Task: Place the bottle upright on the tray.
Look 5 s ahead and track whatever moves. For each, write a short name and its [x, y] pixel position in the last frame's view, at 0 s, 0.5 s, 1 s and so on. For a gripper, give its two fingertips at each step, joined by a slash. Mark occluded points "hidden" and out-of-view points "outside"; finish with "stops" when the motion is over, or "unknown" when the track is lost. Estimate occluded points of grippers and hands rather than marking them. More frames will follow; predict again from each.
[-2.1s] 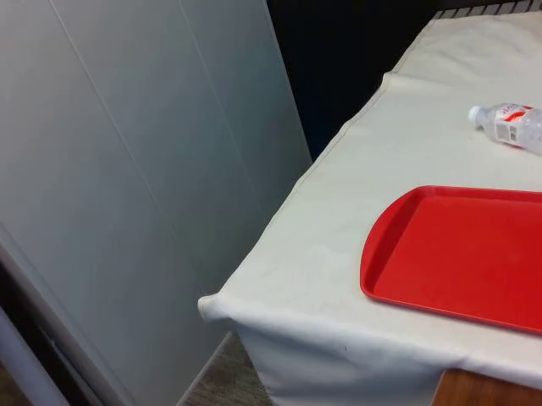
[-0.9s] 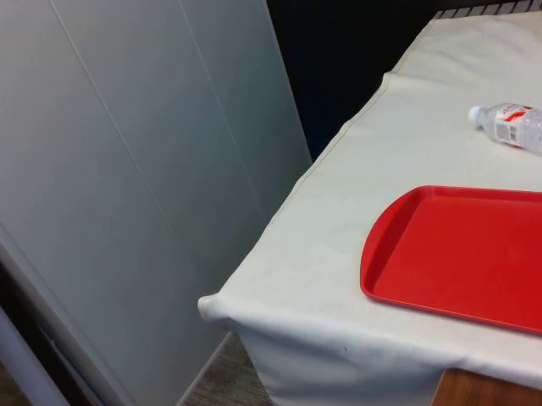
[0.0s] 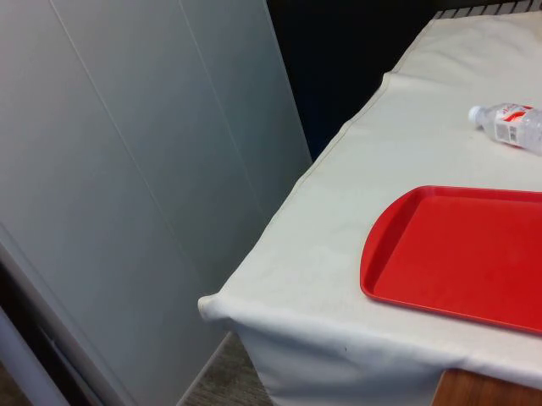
black robot gripper: outside outside outside outside outside outside outside [478, 30]/[540, 35] [484, 44]/[540, 49] [489, 58]/[540, 63] [485, 59]/[540, 65]

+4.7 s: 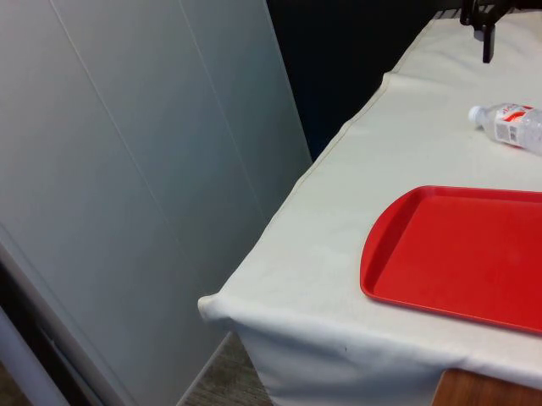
black robot gripper: [487, 62]/[540, 68] [484, 57]/[540, 63] [481, 47]/[540, 54] [480, 37]/[540, 46] [481, 25]/[540, 35] [486, 12]/[540, 26] [493, 9]/[540, 25] [500, 11]/[540, 29] [506, 13]/[540, 33] [511, 15]/[540, 37] [515, 18]/[540, 41]

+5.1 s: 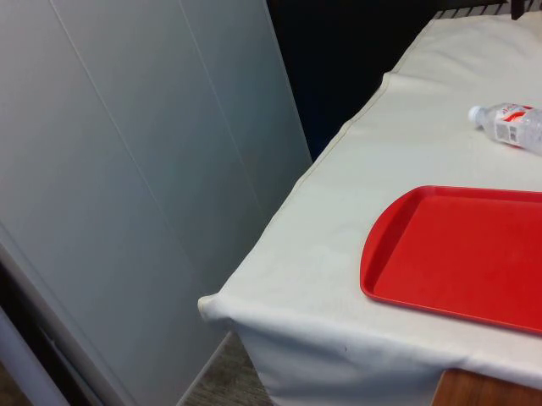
black robot gripper: [517, 19]/[540, 42] [522, 22]/[540, 47] [527, 27]/[540, 52] [531, 32]/[540, 59] [535, 38]/[540, 65] [537, 42]/[540, 70] [537, 43]/[540, 72] [536, 44]/[540, 73] [535, 46]/[540, 75] [536, 46]/[540, 75] [532, 45]/[539, 75]

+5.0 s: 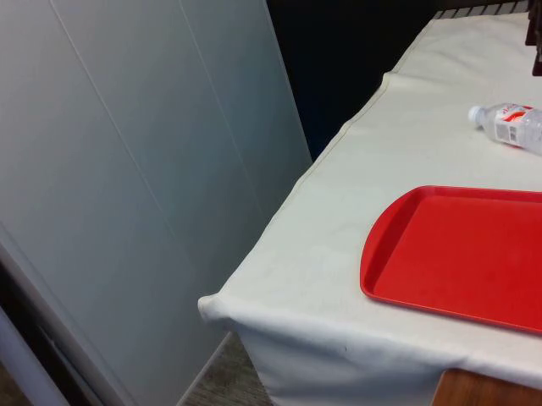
black robot gripper: [532, 45]/[539, 75] [533, 46]/[537, 75] [538, 49]/[540, 77] [540, 52]/[540, 80] [540, 56]/[540, 83] outside outside outside [540, 62]/[540, 86] [540, 69]/[538, 92] [540, 74]/[536, 98]

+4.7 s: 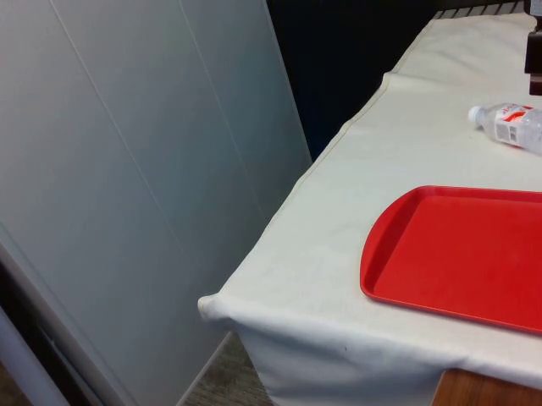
black robot gripper: [540, 71]/[537, 95] [540, 77]/[535, 100] [540, 82]/[533, 105] [540, 83]/[532, 106] [540, 84]/[532, 106] [540, 86]/[531, 107] [540, 87]/[530, 107] [540, 87]/[528, 107] [540, 86]/[526, 107] [540, 85]/[525, 105] [540, 93]/[517, 114]

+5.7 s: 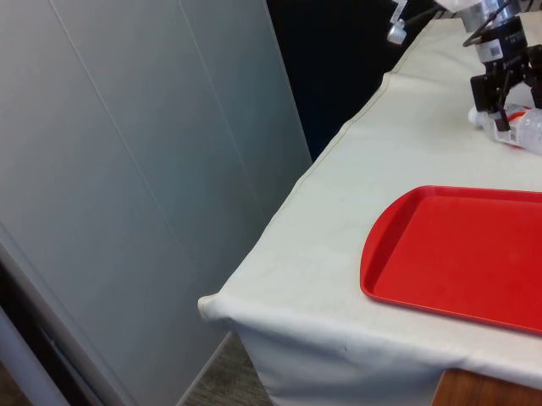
black robot gripper: [540, 109]/[504, 129] [540, 107]/[504, 129] [540, 107]/[502, 128] [537, 106]/[499, 127] [537, 106]/[499, 126] [538, 110]/[501, 130] [532, 112]/[494, 134] [525, 113]/[486, 137] stops

